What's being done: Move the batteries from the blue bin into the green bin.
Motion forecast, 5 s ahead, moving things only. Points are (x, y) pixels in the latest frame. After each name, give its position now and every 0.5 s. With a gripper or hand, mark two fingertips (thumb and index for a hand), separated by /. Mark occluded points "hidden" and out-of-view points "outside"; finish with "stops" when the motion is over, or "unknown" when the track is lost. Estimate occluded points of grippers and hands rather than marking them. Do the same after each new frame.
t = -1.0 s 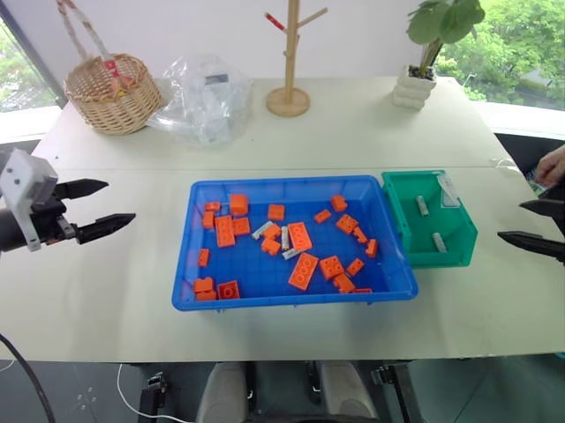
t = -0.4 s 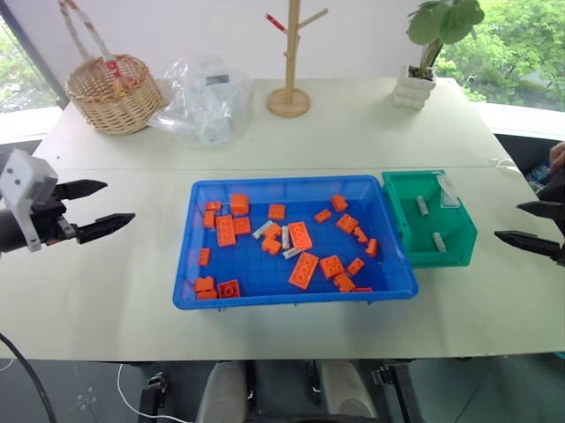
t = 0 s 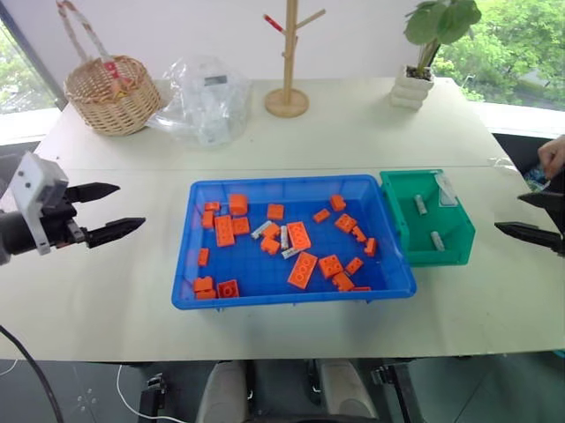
grey battery: (262, 230) (257, 230) (256, 230) (255, 230) (251, 225) (296, 213) (413, 200) (415, 226) (419, 225) hidden hidden
grey battery: (285, 238) (280, 238) (279, 238) (280, 237) (286, 236) (291, 236) (295, 236) stops
grey battery: (292, 252) (287, 252) (286, 252) (286, 252) (287, 253) (289, 254) (291, 254) (291, 254) (291, 254) (294, 255) (305, 259)
long orange brick: (299, 236) (294, 235) (293, 235) (294, 235) (300, 236) (305, 238) (307, 238) (307, 238) (307, 238) (309, 238) (316, 239)
left gripper: (120, 188)/(146, 219) (177, 202)/(190, 246) (190, 208)/(201, 252) (190, 206)/(202, 251) (193, 201)/(206, 245) (203, 198)/(215, 242) (222, 198)/(232, 241) (222, 195)/(233, 238) (223, 196)/(234, 239) (222, 195)/(234, 238) (225, 191)/(237, 235)
right gripper: (517, 197)/(494, 224) (339, 166)/(337, 205) (267, 192)/(266, 229) (254, 218)/(252, 242) (253, 222)/(254, 230) (299, 211)/(295, 219) (417, 200)/(409, 206) (378, 181)/(364, 204) (305, 201)/(301, 228) (291, 221)/(282, 244) (295, 230)/(287, 246)
human hand: (548, 177)/(544, 170) (558, 166)/(555, 160) (551, 165)/(548, 158) (547, 163)/(544, 157) (545, 166)/(543, 159) (547, 167)/(545, 160) (549, 172)/(546, 165) (551, 171)/(549, 165) (553, 175)/(551, 167) stops

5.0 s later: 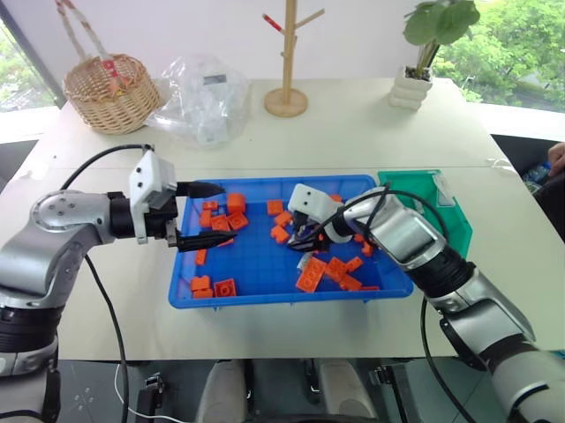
grey battery: (298, 235) (303, 225) (330, 206) (382, 229) (431, 250) hidden hidden hidden hidden hidden (431, 250)
grey battery: (305, 259) (305, 259) (305, 259) (305, 259) (305, 259) (305, 259) (305, 259) (304, 257) (303, 255) (300, 255) (337, 212)
long orange brick: (317, 239) (318, 238) (320, 235) (320, 235) (320, 235) (319, 235) (319, 235) (319, 233) (319, 229) stops
left gripper: (225, 190)/(237, 234) (226, 191)/(238, 235) (229, 192)/(240, 236) (232, 193)/(242, 236) (235, 193)/(245, 235) (234, 193)/(244, 236) (232, 191)/(243, 235) (233, 191)/(242, 236) (234, 190)/(243, 236) (234, 190)/(244, 236) (237, 196)/(246, 241)
right gripper: (295, 231)/(287, 246) (302, 223)/(294, 236) (319, 198)/(309, 214) (333, 205)/(320, 228) (344, 214)/(327, 244) (319, 238)/(300, 268) (319, 237)/(302, 268) (313, 242)/(296, 273) (309, 244)/(293, 275) (304, 250)/(296, 262) (340, 208)/(333, 216)

